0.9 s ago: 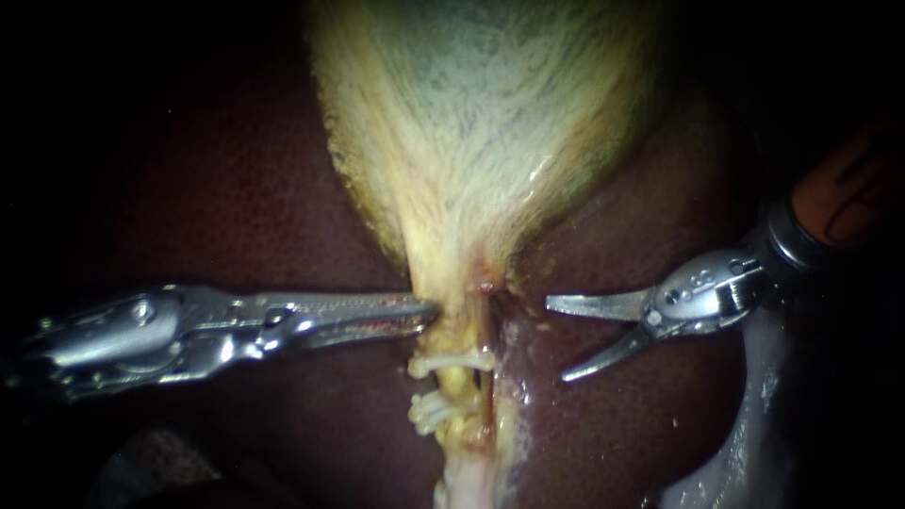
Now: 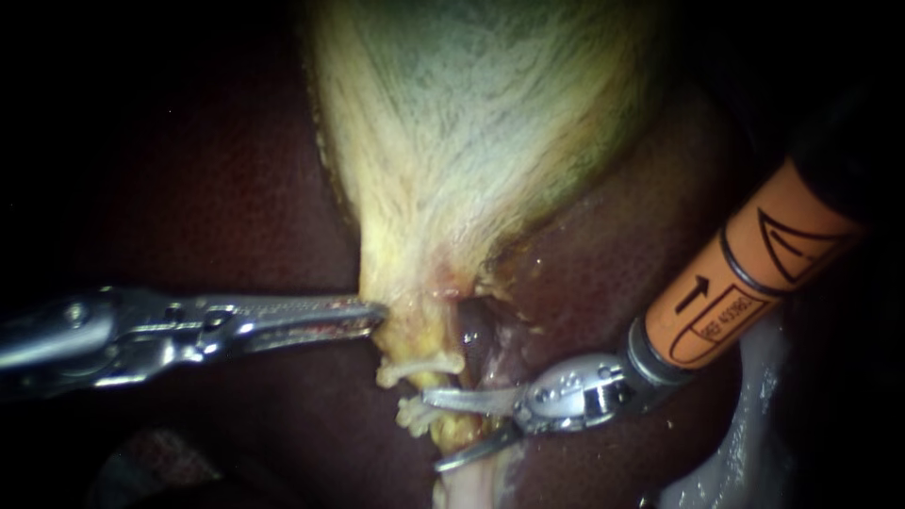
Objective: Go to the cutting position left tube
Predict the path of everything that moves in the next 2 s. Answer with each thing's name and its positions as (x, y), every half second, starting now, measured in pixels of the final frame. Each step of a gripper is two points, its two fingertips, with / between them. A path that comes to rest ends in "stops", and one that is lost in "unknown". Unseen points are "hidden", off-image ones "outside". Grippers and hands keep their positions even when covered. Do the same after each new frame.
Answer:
right gripper: (421, 396)/(436, 468) (419, 387)/(428, 457) (416, 378)/(420, 445) (372, 379)/(376, 448) (361, 376)/(368, 443)

